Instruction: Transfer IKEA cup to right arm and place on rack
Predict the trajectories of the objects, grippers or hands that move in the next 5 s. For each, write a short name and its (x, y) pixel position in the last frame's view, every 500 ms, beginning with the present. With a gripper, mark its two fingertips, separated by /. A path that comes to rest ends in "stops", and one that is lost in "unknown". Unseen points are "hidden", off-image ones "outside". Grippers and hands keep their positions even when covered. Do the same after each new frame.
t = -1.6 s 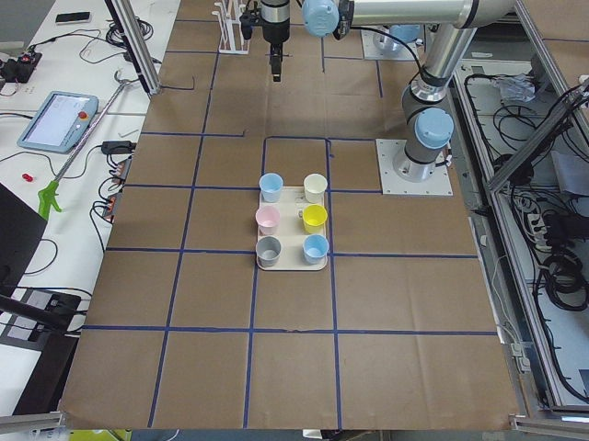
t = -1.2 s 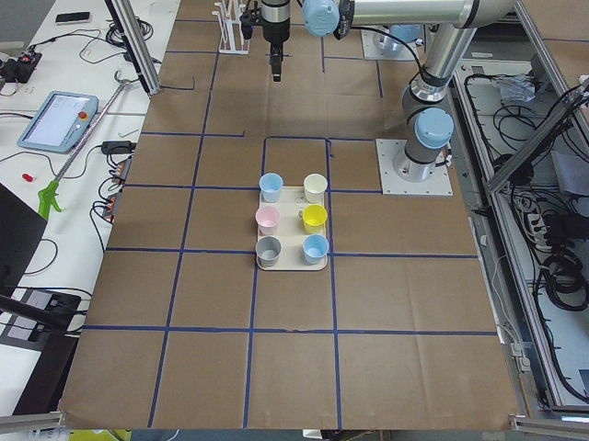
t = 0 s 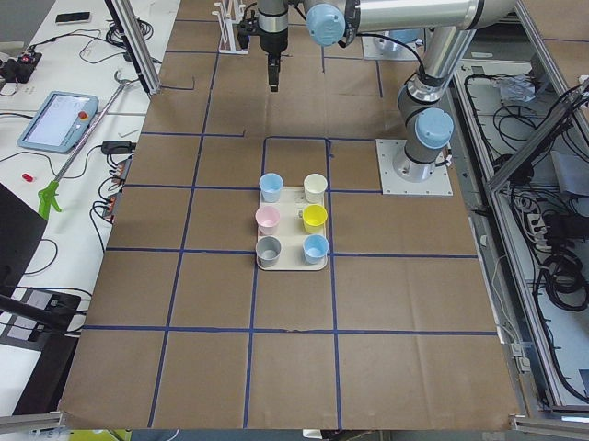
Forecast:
light blue cup: (271, 187) (271, 187) (271, 187) (271, 187) (271, 187) (270, 186) (268, 183) (265, 176) (250, 128) (234, 79) (235, 55)
robot's left gripper: (273, 99)/(275, 79) (278, 137)/(279, 115) (272, 162)/(273, 140) (271, 177)/(273, 156) (277, 184)/(278, 164) (277, 186)/(278, 173) (275, 180)/(275, 178) (268, 167)/(268, 167) (251, 129)/(251, 129) (234, 72)/(234, 71) (232, 29)/(232, 28)
robot's right gripper: outside outside outside outside outside outside outside outside outside outside/(278, 4) outside/(281, 6)

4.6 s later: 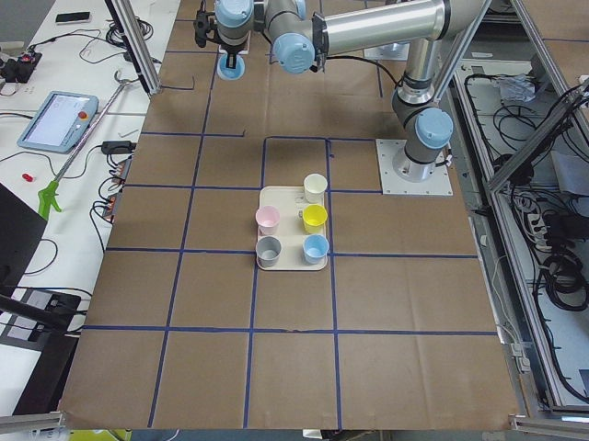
light blue cup: (230, 67) (236, 51) (243, 35) (250, 24) (258, 21) stops
robot's left gripper: (233, 59)/(233, 58) (232, 25)/(232, 24) (242, 27)/(242, 27) (264, 21)/(265, 20) (271, 18)/(272, 18) stops
robot's right gripper: outside/(280, 5) outside/(281, 6) outside/(282, 7) outside/(282, 9) outside/(283, 15) (273, 4)/(284, 24) (265, 2)/(277, 22) (260, 4)/(272, 24) (254, 10)/(267, 29) stops

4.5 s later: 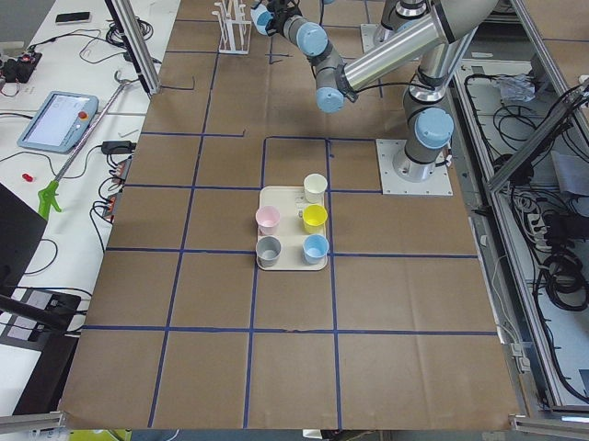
light blue cup: (261, 19) (261, 19) (261, 19) (260, 18) hidden hidden hidden hidden hidden (209, 1) (211, 6)
robot's left gripper: (274, 16)/(274, 16) (273, 16)/(274, 16) (267, 20)/(277, 12) (255, 33)/(274, 16) (236, 58)/(250, 35) (226, 89)/(231, 66) (251, 86)/(252, 67) (271, 78)/(271, 59) (285, 95)/(284, 76) (310, 126)/(307, 106) (325, 157)/(323, 135)
robot's right gripper: (254, 11)/(266, 30) (254, 14)/(264, 29) (255, 15)/(264, 29) (254, 14)/(263, 28) (246, 6)/(254, 20) outside outside outside outside outside (204, 4)/outside

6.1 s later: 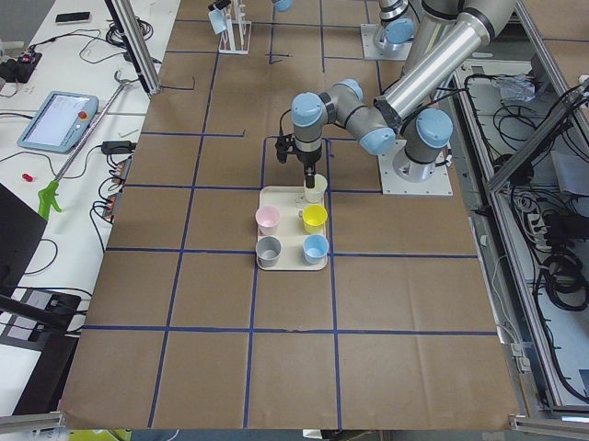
cream cup: (315, 187) (312, 190) (312, 190) (311, 189) (311, 188) (286, 142) (259, 93) (234, 46) (232, 34) (237, 28) (245, 27)
robot's left gripper: (310, 188)/(310, 166) (306, 185)/(307, 164) (307, 186)/(309, 167) (314, 185)/(314, 179) (311, 176)/(311, 175) (292, 141)/(292, 141) (256, 90)/(256, 90) (238, 38)/(238, 38) (237, 23)/(237, 23) (247, 19)/(248, 18) (257, 22)/(257, 22)
robot's right gripper: (210, 9)/outside outside outside outside outside outside/(261, 0) outside/(262, 1) outside/(262, 2) outside/(262, 3) outside/(265, 10) outside/(267, 15)

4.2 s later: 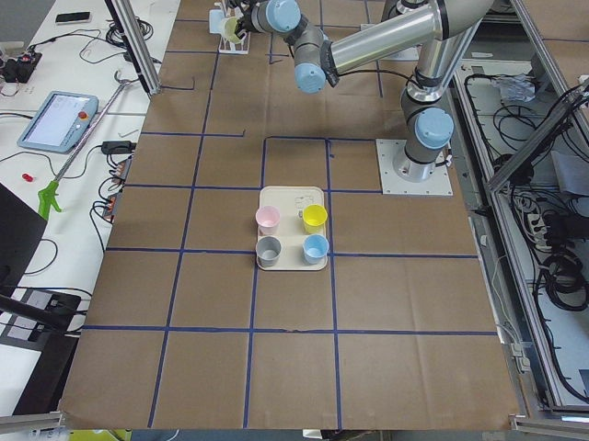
cream cup: (232, 29) (240, 28) (247, 26) (250, 26) stops
robot's left gripper: (241, 22)/(242, 22) (252, 20)/(252, 20) (258, 22)/(259, 22) (260, 21)/(261, 20) (261, 21)/(261, 20) (261, 20)/(261, 20) (261, 20)/(261, 20) (261, 20)/(261, 19) (261, 20)/(261, 19) (260, 19)/(262, 18) (253, 29)/(268, 12)
robot's right gripper: outside/(262, 4) outside/(267, 12) outside/(266, 17) (247, 4)/(260, 23) (247, 13)/(261, 31) (248, 15)/(262, 33) (244, 16)/(259, 34) (241, 18)/(256, 35) stops

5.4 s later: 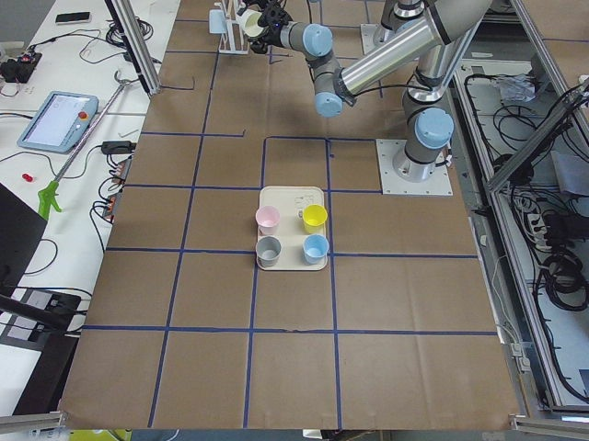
cream cup: (251, 23) (237, 5) hidden hidden hidden hidden hidden hidden hidden (221, 3) (219, 5)
robot's left gripper: (250, 40)/(265, 19) (254, 56)/(262, 31) (254, 71)/(253, 47) (265, 76)/(263, 58) (273, 80)/(274, 61) stops
robot's right gripper: (241, 18)/(252, 32) outside/(233, 7) outside outside outside outside outside outside outside outside outside

